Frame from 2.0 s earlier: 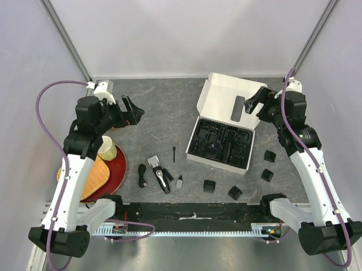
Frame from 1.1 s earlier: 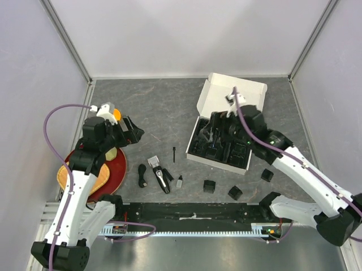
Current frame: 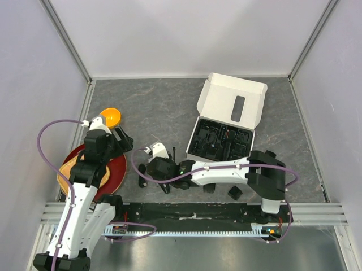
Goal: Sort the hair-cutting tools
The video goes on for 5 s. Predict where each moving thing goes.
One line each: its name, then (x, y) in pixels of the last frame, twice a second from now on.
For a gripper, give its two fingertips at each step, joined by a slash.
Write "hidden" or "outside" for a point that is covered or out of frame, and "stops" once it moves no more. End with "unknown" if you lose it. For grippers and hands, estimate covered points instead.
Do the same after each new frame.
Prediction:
black and silver hair clipper: (159, 174) (159, 174) (159, 174) (161, 165) (181, 154) hidden hidden hidden hidden hidden hidden
robot's left gripper: (116, 146)/(131, 139) (107, 149)/(123, 140) (107, 149)/(122, 140) (109, 149)/(124, 140) (113, 148)/(128, 140) (126, 143)/(140, 137) (129, 143)/(143, 138) stops
robot's right gripper: (156, 176)/(167, 169) (156, 179)/(164, 173) (156, 178)/(163, 174) (159, 167)/(166, 163) (182, 155)/(190, 154) (220, 143)/(228, 145) (227, 147)/(234, 149) (226, 145)/(234, 147) (225, 145)/(233, 146) (224, 144)/(233, 146) (223, 139)/(233, 142)

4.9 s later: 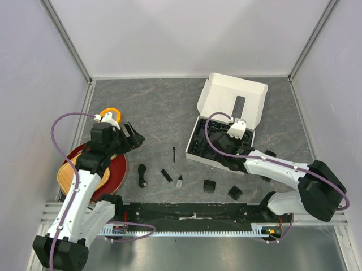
robot's left gripper: (129, 143)/(143, 138) (129, 143)/(143, 138) (129, 143)/(143, 138) (129, 144)/(144, 137) (131, 145)/(146, 139) (131, 149)/(146, 144) stops
robot's right gripper: (223, 140)/(234, 143) (225, 144)/(228, 145) (226, 149)/(228, 150) (219, 136)/(232, 138) (205, 153)/(221, 151) (187, 177)/(201, 174) (171, 182)/(182, 181) (174, 181)/(184, 181) (179, 178)/(186, 179) (182, 175)/(182, 175) (200, 141)/(200, 141)

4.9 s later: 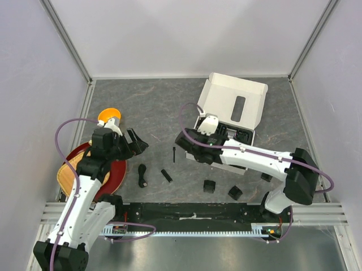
robot's left gripper: (132, 150)/(147, 145) (133, 151)/(147, 145) (133, 151)/(147, 145) (133, 151)/(147, 145) (133, 151)/(147, 145) (133, 151)/(147, 145) (133, 151)/(147, 145) (133, 151)/(147, 145) (135, 153)/(149, 147) (139, 167)/(154, 162) (136, 176)/(148, 171)
robot's right gripper: (196, 144)/(196, 144) (202, 139)/(202, 139) (196, 143)/(196, 143) (194, 143)/(198, 144) (195, 143)/(199, 143) (197, 142)/(198, 142) (197, 142)/(197, 142) (197, 141)/(198, 141) (198, 138)/(206, 139) (206, 146)/(216, 146) (212, 143)/(223, 144)

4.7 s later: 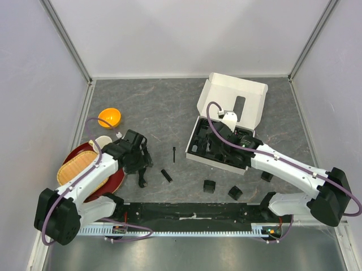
bundled black charging cable: (142, 176) (143, 175) (156, 162) (182, 135) (204, 128) (209, 129) stops
robot's left gripper: (136, 172)/(151, 166) (139, 178)/(145, 176) (148, 168)/(149, 168) (180, 138)/(181, 138) (204, 130)/(205, 130) (209, 131)/(209, 130) (207, 131)/(213, 128) (210, 120)/(215, 119) (208, 125)/(209, 125) (203, 129)/(203, 129) (203, 125)/(206, 125)
robot's right gripper: (209, 143)/(219, 144) (214, 142)/(224, 143) (219, 139)/(229, 140) (224, 137)/(235, 139) (229, 139)/(240, 141) (230, 140)/(241, 142) (231, 143)/(242, 145) stops

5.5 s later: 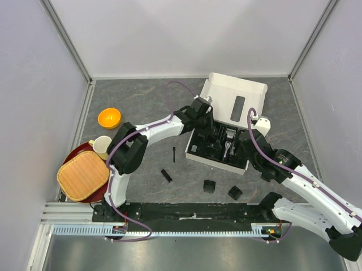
robot's left gripper: (216, 133)/(217, 133) (213, 134)/(214, 134) (202, 113)/(215, 114) (157, 111)/(177, 108) (132, 136)/(152, 135) (136, 142)/(155, 143) stops
robot's right gripper: (232, 145)/(243, 147) (232, 146)/(244, 148) (232, 148)/(249, 150) (219, 156)/(238, 156) (200, 179)/(219, 180) (198, 183)/(216, 185) (200, 184)/(216, 187) (203, 182)/(214, 184) (195, 165)/(205, 168) (204, 143)/(214, 146) (206, 140)/(216, 144)

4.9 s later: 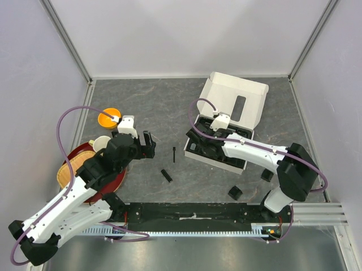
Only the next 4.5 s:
robot's left gripper: (135, 142)/(154, 143) (135, 142)/(155, 143) (135, 142)/(155, 143) (135, 142)/(155, 143) (135, 142)/(155, 143) (135, 142)/(155, 143) (135, 142)/(155, 143) (133, 142)/(153, 142) (121, 143)/(141, 140) (111, 146)/(131, 140)
robot's right gripper: (206, 140)/(216, 144) (208, 143)/(217, 147) (207, 145)/(216, 148) (205, 144)/(217, 148) (208, 144)/(215, 146) (207, 145)/(213, 147) (203, 138)/(216, 142) (185, 147)/(200, 145) (158, 171)/(169, 165) (160, 175)/(168, 171)

